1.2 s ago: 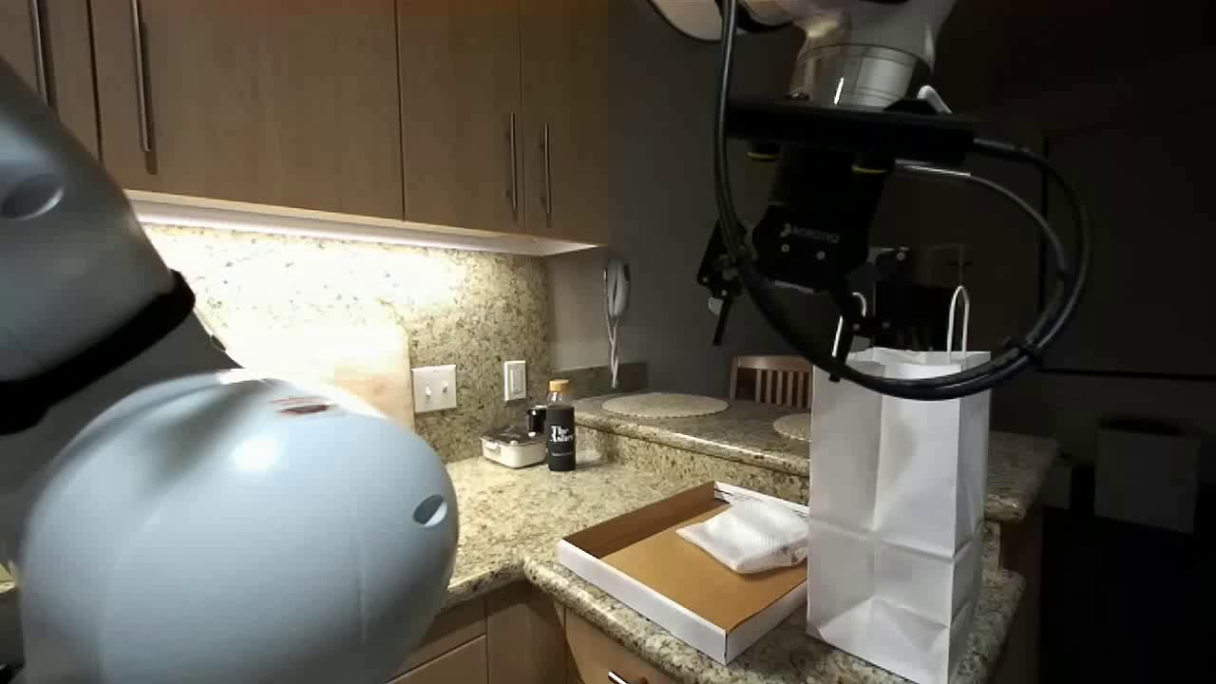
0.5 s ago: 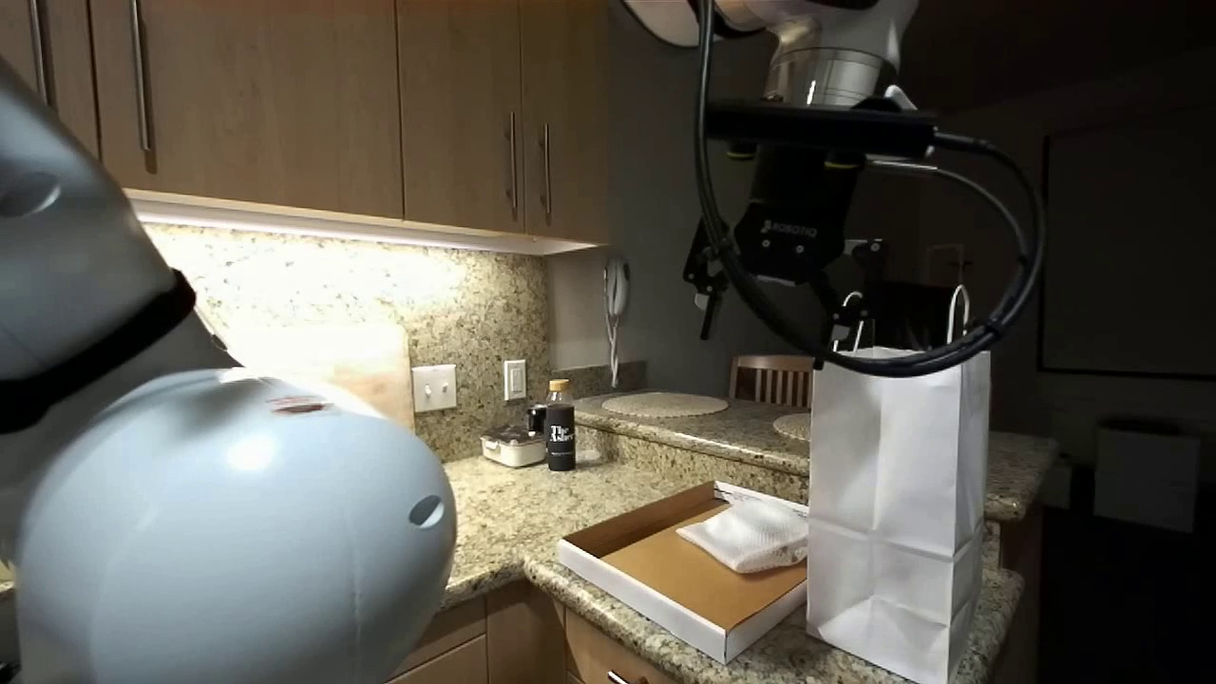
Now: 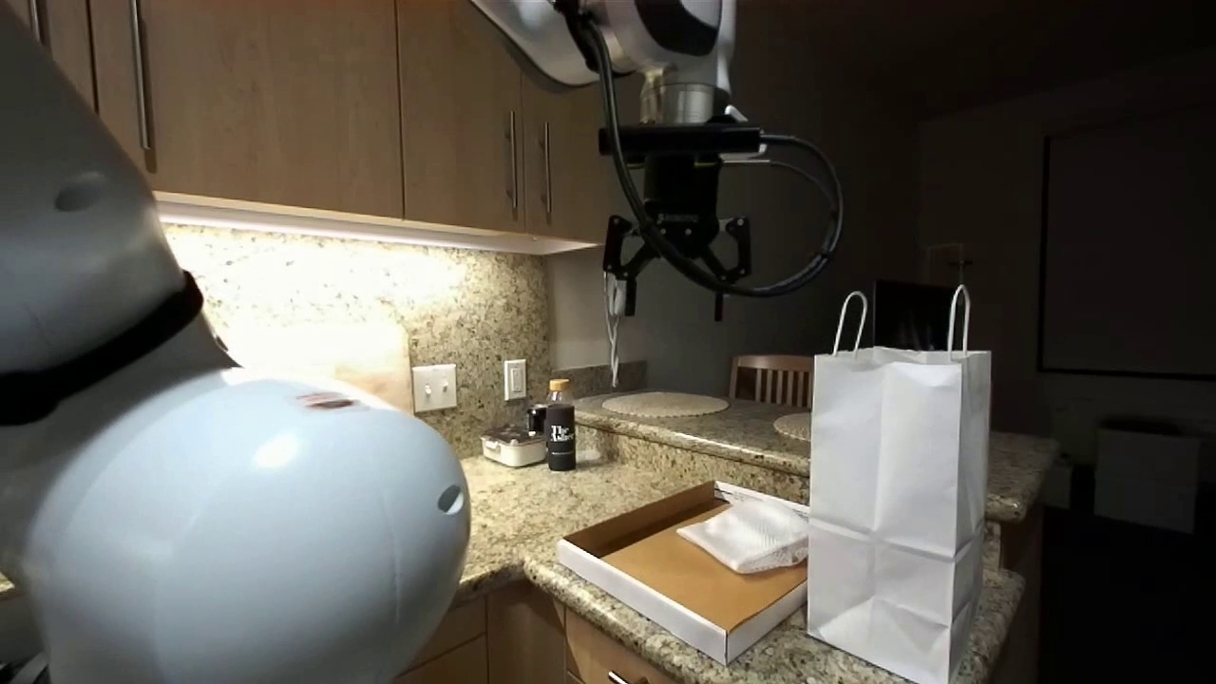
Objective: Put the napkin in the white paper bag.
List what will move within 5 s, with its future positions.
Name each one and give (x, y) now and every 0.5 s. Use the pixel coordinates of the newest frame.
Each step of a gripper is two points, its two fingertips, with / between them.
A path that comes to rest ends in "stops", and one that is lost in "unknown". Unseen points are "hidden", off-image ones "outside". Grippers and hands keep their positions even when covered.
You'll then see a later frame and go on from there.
gripper: (717, 322)/(636, 318) (714, 330)/(654, 333) (714, 337)/(656, 340) (688, 375)/(633, 377) (689, 449)/(639, 451) (723, 495)/(675, 495) (734, 513)/(687, 506) (733, 534)/(686, 527) (730, 542)/(688, 536) (711, 540)/(693, 536) (696, 531)/(693, 531)

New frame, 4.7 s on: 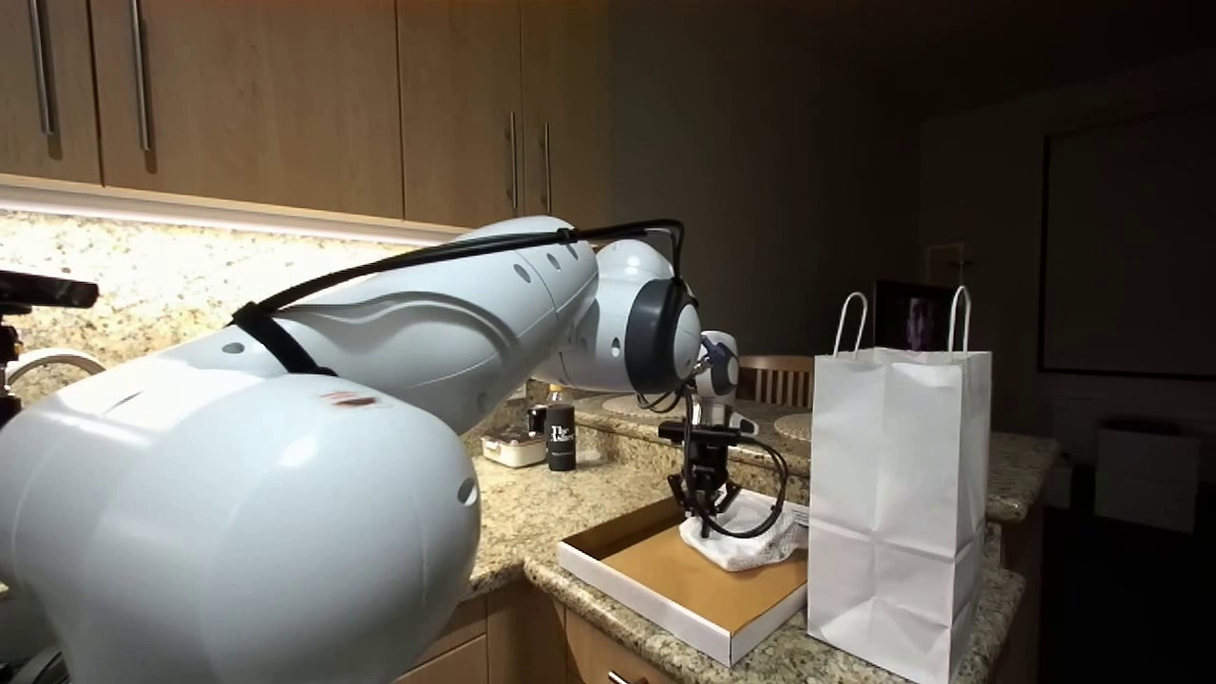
white napkin: (745, 534) (731, 503) (718, 446) (739, 358) (803, 260) (921, 235) (927, 265) (903, 307) (893, 327) hidden hidden
gripper: (705, 539)/(695, 537) (696, 510)/(694, 510) (704, 415)/(701, 414) (728, 330)/(724, 330) (797, 225)/(793, 226) (931, 173)/(926, 174) (923, 255)/(918, 255) (891, 277)/(887, 277) (899, 304)/(871, 303) (918, 306)/(857, 303) (920, 323)/(850, 317)

